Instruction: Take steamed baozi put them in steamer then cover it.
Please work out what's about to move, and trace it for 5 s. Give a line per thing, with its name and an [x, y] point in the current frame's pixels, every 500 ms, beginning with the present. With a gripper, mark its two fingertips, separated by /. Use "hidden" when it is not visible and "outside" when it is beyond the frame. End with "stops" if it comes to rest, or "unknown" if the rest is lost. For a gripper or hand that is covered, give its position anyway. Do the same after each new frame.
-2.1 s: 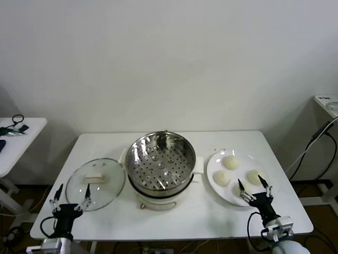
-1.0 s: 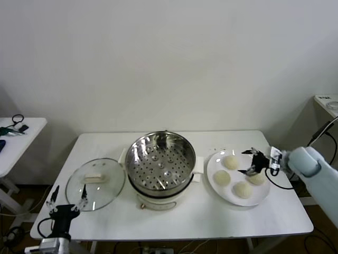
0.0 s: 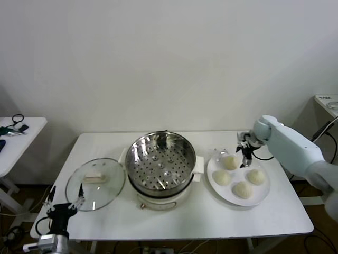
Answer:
white baozi: [231, 162] [231, 162] [231, 162] [230, 151] [211, 126] [183, 126] [167, 139] [161, 150] stops
robot's left gripper: [54, 186]/[80, 183] [54, 187]/[80, 184] [54, 187]/[80, 184] [54, 187]/[80, 185] [57, 189]/[83, 186] [59, 192]/[86, 190] [58, 197]/[84, 195] [56, 199]/[82, 197] [55, 201]/[82, 199] [54, 201]/[81, 199] [53, 197]/[80, 195]
robot's right gripper: [236, 154]/[240, 169] [232, 155]/[236, 171] [233, 157]/[236, 169] [229, 142]/[234, 155] [202, 115]/[212, 127] [169, 124]/[185, 130] [156, 144]/[173, 144] [154, 152]/[171, 151] [155, 150]/[174, 149] [164, 135]/[184, 140] [207, 136]/[218, 152]

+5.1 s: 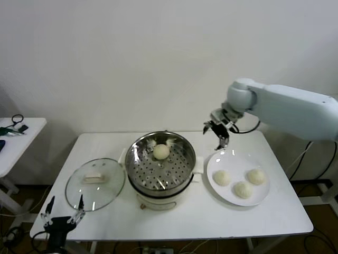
white baozi: [222, 178] [222, 178] [222, 178] [222, 178] [222, 176] [213, 171] [191, 160] [170, 148] [154, 148] [148, 164] [147, 169]
robot's left gripper: [53, 196]/[81, 194] [52, 198]/[79, 196] [51, 201]/[79, 198] [52, 201]/[80, 198] [52, 202]/[80, 199] [52, 201]/[80, 199] [59, 202]/[86, 199] stops
robot's right gripper: [214, 140]/[224, 157] [227, 164]/[234, 181] [227, 169]/[232, 186] [223, 171]/[228, 187] [223, 172]/[227, 186] [224, 158]/[228, 172] [205, 124]/[209, 138] [169, 126]/[173, 141] [153, 148]/[157, 162] [149, 160]/[153, 175] [148, 158]/[152, 176]

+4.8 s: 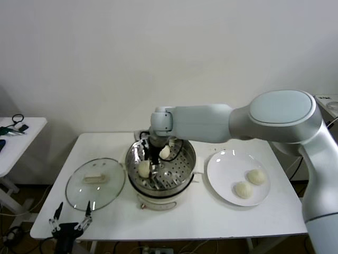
white baozi: [243, 189] [243, 189] [243, 189] [243, 189] [243, 189] [243, 189] [243, 188] [239, 179] [225, 150] [195, 153] [175, 158]
robot's left gripper: [61, 202]/[88, 201] [61, 202]/[88, 200] [59, 203]/[86, 201] [54, 204]/[82, 202] [52, 206]/[80, 204] [51, 209]/[79, 206] [52, 209]/[79, 206] [52, 209]/[80, 206] [56, 206]/[83, 205] stops
robot's right gripper: [147, 160]/[152, 177] [156, 150]/[162, 168] [193, 145]/[201, 164] [230, 163]/[238, 182] [243, 180]/[252, 198] [244, 181]/[251, 200] [242, 183]/[249, 198] [237, 173]/[245, 187] [216, 143]/[230, 153] [181, 145]/[199, 149] [162, 170]/[181, 169]

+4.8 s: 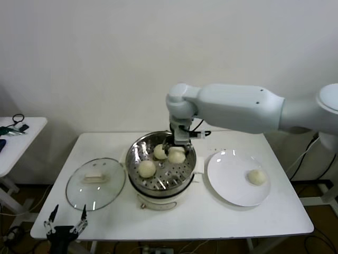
white baozi: [176, 155] [173, 163] [170, 171] [166, 179] stops
white baozi: [256, 177] [256, 177] [256, 177] [256, 177] [256, 177] [256, 177] [256, 177] [256, 177] [255, 176] [244, 168] [220, 153]
robot's left gripper: [57, 205]/[84, 204] [56, 205]/[83, 205] [55, 204]/[82, 204] [57, 202]/[84, 201] [59, 198]/[86, 198] [58, 196]/[86, 196] [59, 197]/[86, 197] [58, 199]/[85, 199] [58, 198]/[85, 197] [59, 198]/[86, 198] [68, 197]/[94, 197]
robot's right gripper: [167, 160]/[185, 160] [160, 180]/[178, 177] [157, 180]/[178, 177] [162, 160]/[183, 162] [198, 134]/[212, 149] [243, 150]/[251, 168] [262, 167]/[268, 185] [258, 169]/[264, 186] [255, 170]/[260, 185] [249, 160]/[253, 173] [222, 131]/[224, 145]

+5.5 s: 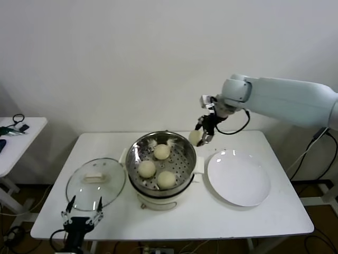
white baozi: [196, 138] [186, 150] [178, 160] stops
robot's left gripper: [74, 195]/[100, 196] [74, 195]/[100, 195] [73, 194]/[99, 195] [74, 192]/[99, 193] [71, 191]/[97, 192] [68, 187]/[94, 187] [68, 182]/[95, 183] [63, 178]/[89, 184] [66, 176]/[83, 189] [80, 173]/[88, 187] [91, 170]/[96, 183]
robot's right gripper: [195, 134]/[197, 148] [180, 147]/[182, 162] [179, 154]/[182, 169] [180, 153]/[183, 170] [181, 140]/[184, 158] [184, 120]/[183, 140] [197, 119]/[187, 136] [216, 124]/[201, 136] [232, 140]/[214, 148] [245, 153]/[227, 159] [246, 161]/[228, 167]

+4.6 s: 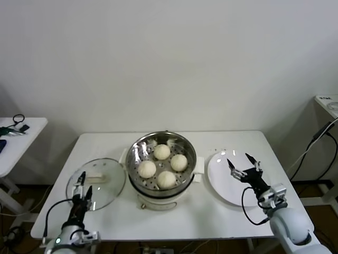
glass lid with white handle: [96, 184] [96, 184] [96, 184] [96, 184] [95, 183] [92, 182] [83, 178] [76, 172] [93, 163] [119, 158] [148, 160]
robot's left gripper: [84, 172]/[91, 186] [92, 169]/[97, 182] [93, 164]/[96, 177] [92, 159]/[96, 172] [93, 161]/[95, 169] [93, 165]/[93, 167] [82, 160]/[83, 161] [69, 151]/[70, 153] [79, 138]/[80, 139] [117, 134]/[118, 136] [145, 137]/[146, 139]
robot's right gripper: [246, 155]/[227, 160] [246, 162]/[228, 168] [246, 166]/[228, 172] [245, 168]/[226, 174] [244, 169]/[226, 176] [244, 169]/[226, 175] [245, 167]/[227, 173] [245, 166]/[227, 173] [242, 166]/[225, 172] stops

